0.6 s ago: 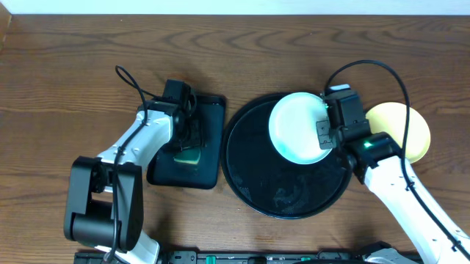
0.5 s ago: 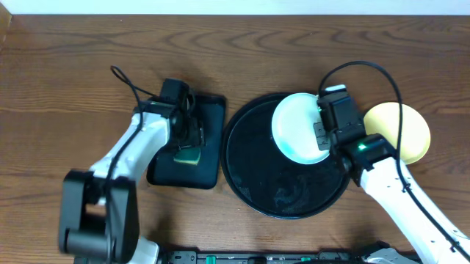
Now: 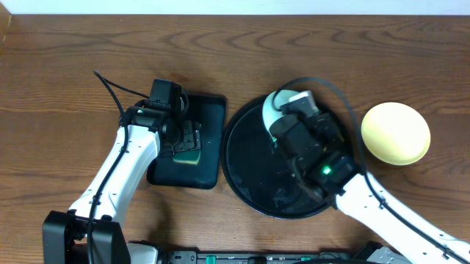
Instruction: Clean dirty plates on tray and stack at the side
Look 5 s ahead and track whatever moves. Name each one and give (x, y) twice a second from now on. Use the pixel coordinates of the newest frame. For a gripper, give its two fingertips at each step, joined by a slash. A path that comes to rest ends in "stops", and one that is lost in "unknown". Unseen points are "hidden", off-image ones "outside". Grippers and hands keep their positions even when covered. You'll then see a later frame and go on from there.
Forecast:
pale mint plate: (283, 116) (284, 113) (289, 112) (329, 111) (385, 119) (398, 130) stops
robot's left gripper: (177, 135)/(204, 132) (177, 135)/(205, 132) (177, 135)/(205, 132) (177, 135)/(205, 132) (177, 135)/(205, 132) (177, 135)/(205, 132) (167, 148)/(195, 143) (160, 159)/(189, 154) (152, 160)/(183, 158) stops
robot's right gripper: (323, 113)/(323, 113) (311, 115)/(311, 115) (314, 113)/(314, 113) (363, 113)/(363, 113) (423, 143)/(423, 143) (395, 119)/(406, 136) (326, 139)/(357, 147) (336, 138)/(374, 139) (344, 166)/(385, 166) (342, 188)/(381, 189) (341, 190)/(379, 191)

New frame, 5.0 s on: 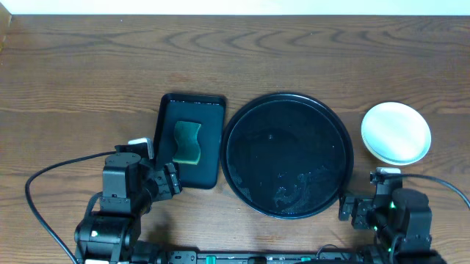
robot's left gripper: (152, 160)/(183, 158) (152, 160)/(183, 158) (152, 160)/(183, 158) (152, 160)/(183, 158) (152, 160)/(183, 158) (148, 160)/(180, 158) (149, 158)/(180, 158) (146, 142)/(179, 147) stops
robot's right gripper: (341, 190)/(379, 191) (344, 152)/(384, 148) stops

